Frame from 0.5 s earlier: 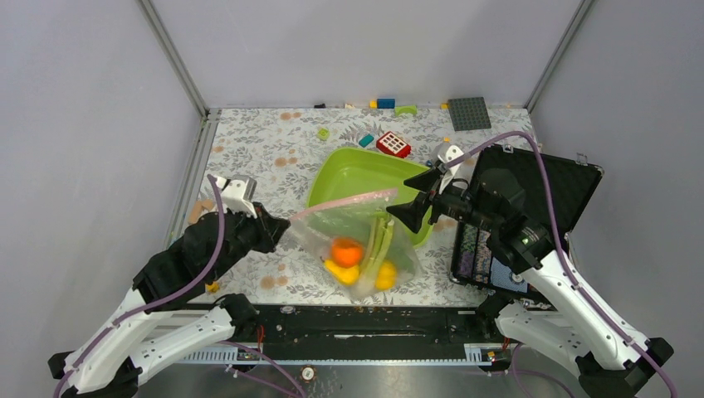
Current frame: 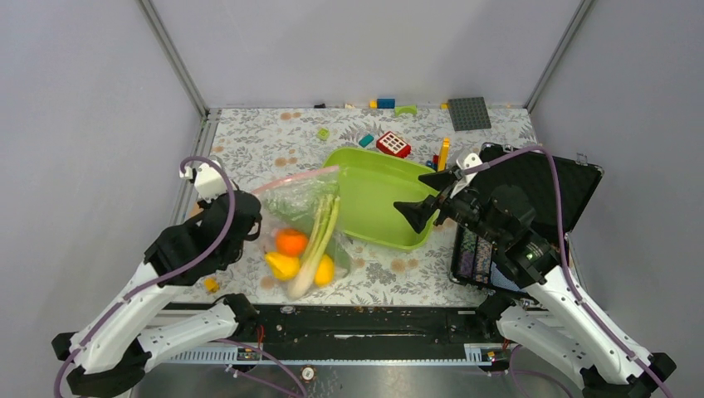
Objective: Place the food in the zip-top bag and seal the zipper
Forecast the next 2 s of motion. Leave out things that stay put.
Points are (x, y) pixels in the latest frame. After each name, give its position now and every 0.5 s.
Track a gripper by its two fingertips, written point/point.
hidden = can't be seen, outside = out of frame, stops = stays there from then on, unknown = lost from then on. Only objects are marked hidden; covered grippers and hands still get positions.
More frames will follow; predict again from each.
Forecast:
clear zip-top bag of toy food: (303, 230) (271, 220) (258, 195) stops
robot's left gripper: (243, 198)/(245, 197) (206, 177)/(209, 176) (210, 140)/(213, 138) (211, 149)/(242, 131) (259, 217)/(288, 201)
robot's right gripper: (395, 201)/(418, 177) (399, 194)/(426, 173) (408, 185)/(439, 169) (411, 192)/(441, 183) (428, 205)/(460, 205)

